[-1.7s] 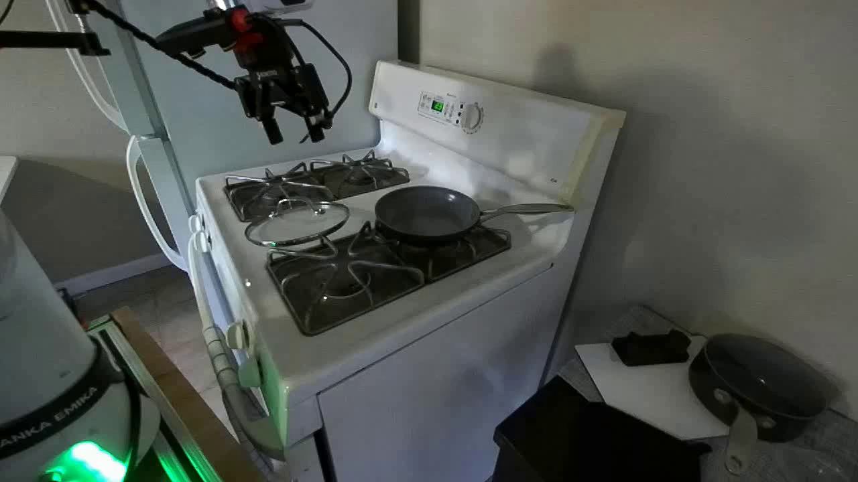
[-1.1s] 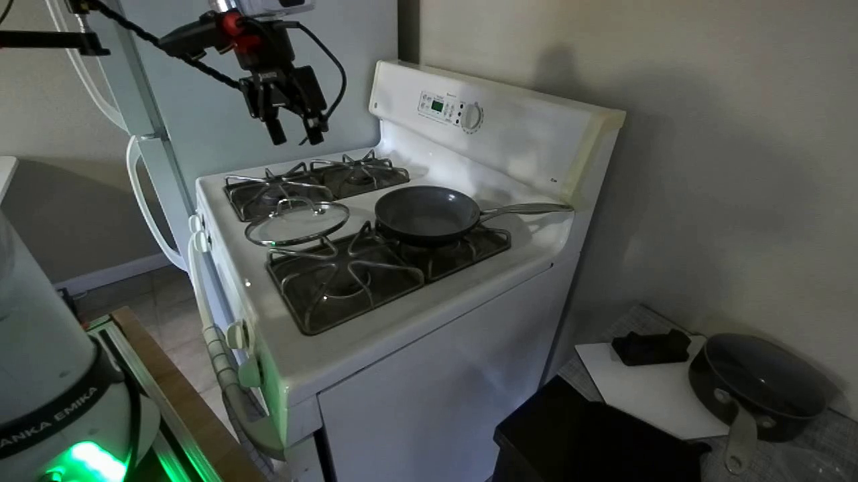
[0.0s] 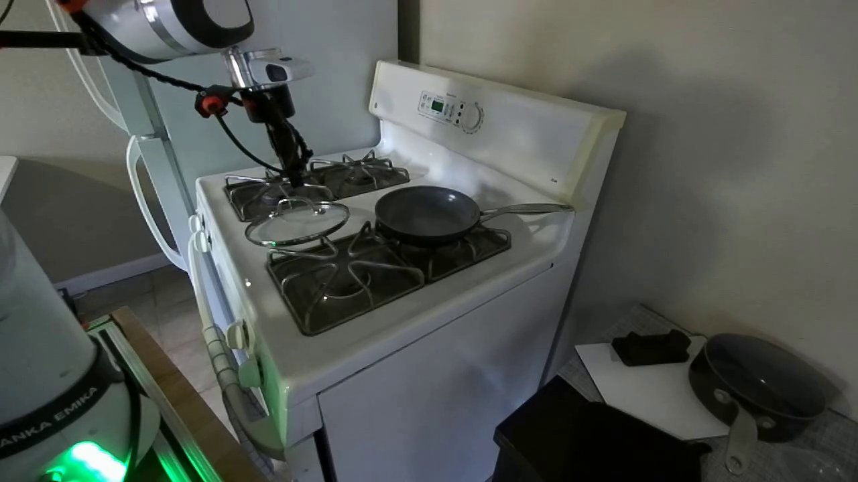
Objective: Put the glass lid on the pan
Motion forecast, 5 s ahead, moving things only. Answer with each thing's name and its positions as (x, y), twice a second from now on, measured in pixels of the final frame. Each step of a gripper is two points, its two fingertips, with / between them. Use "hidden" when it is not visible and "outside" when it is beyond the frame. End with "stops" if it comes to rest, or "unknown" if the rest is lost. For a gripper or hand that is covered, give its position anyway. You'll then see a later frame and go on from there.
glass lid: (298, 222) (298, 222) (298, 222) (298, 222) (302, 220) (313, 217) stops
gripper: (300, 186)/(292, 174) (301, 202)/(293, 189) (301, 205)/(296, 195) (302, 206)/(296, 194) (301, 210)/(297, 202) (303, 209)/(302, 207) (304, 208)/(303, 207) (307, 208)/(303, 201) (315, 203)/(312, 198) stops

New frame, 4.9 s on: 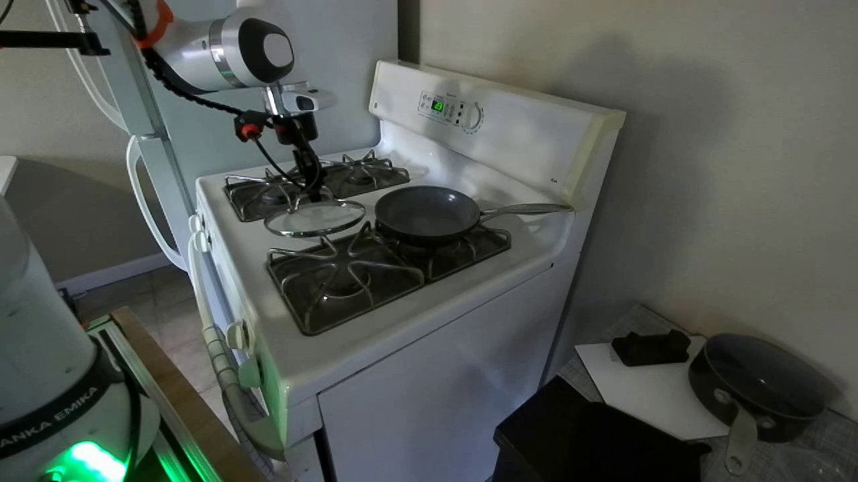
glass lid: (315, 217) (317, 198) (322, 177) (339, 157) (352, 160) (378, 168) (397, 176) (408, 185) (418, 193) (421, 200) (425, 203)
gripper: (317, 201)/(316, 200) (318, 190)/(317, 188) (323, 162)/(322, 160) (342, 140)/(341, 138) (347, 144)/(346, 142) (382, 150)/(381, 148) (402, 160)/(401, 158) (412, 168)/(412, 165) (420, 178)/(420, 175) (423, 183)/(423, 181) (428, 187)/(428, 185)

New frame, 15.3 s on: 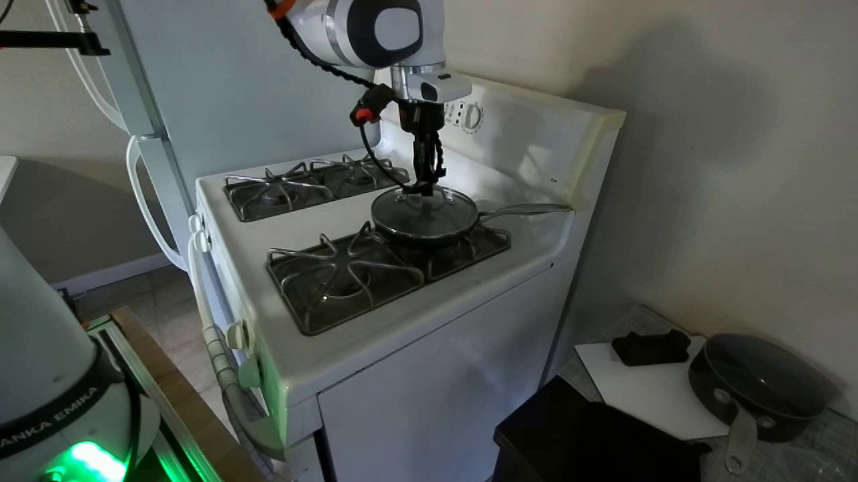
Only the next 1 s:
gripper: (429, 195)/(429, 193) (431, 190)/(432, 175) (440, 155)/(429, 136)

